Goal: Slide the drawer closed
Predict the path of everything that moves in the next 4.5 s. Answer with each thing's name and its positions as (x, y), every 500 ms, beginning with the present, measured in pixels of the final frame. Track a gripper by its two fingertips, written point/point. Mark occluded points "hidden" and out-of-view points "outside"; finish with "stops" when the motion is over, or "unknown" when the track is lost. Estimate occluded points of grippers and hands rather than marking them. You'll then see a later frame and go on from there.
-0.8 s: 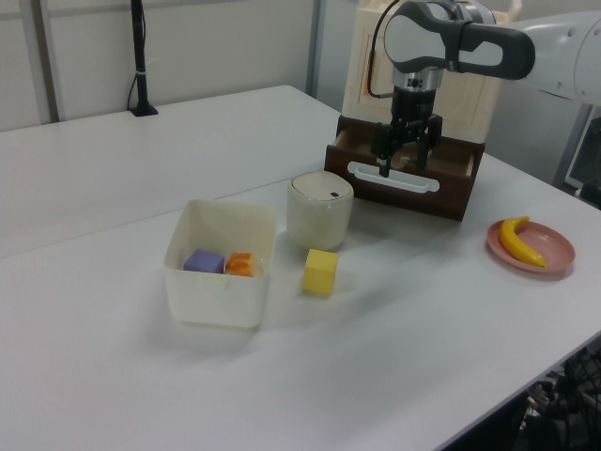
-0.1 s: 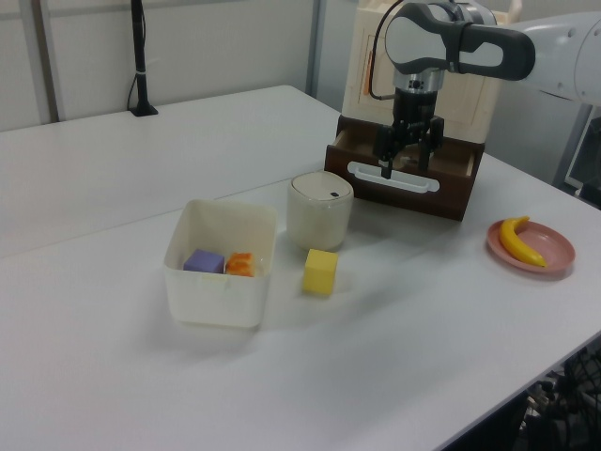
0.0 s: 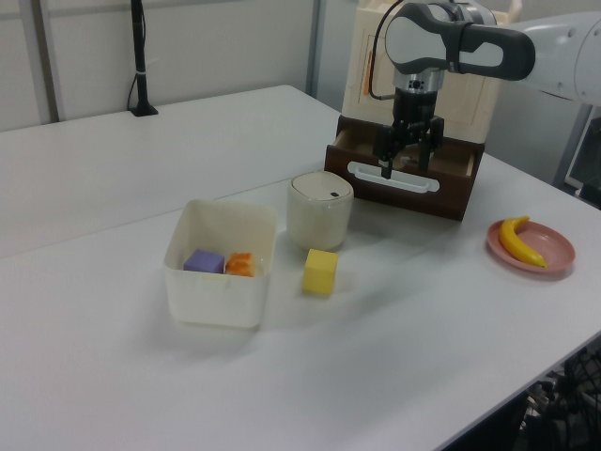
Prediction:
brown drawer with white handle: (402, 167) (402, 167) (402, 167) (402, 167) (402, 167) (406, 163) (412, 150) stops
gripper: (421, 169)/(388, 177) (421, 171)/(388, 179) (414, 177)/(394, 182) (407, 182)/(401, 183) (387, 204)/(387, 204) (392, 194)/(392, 194) (417, 175)/(416, 174) (414, 181)/(409, 180) (407, 173)/(375, 176) (400, 171)/(367, 179)

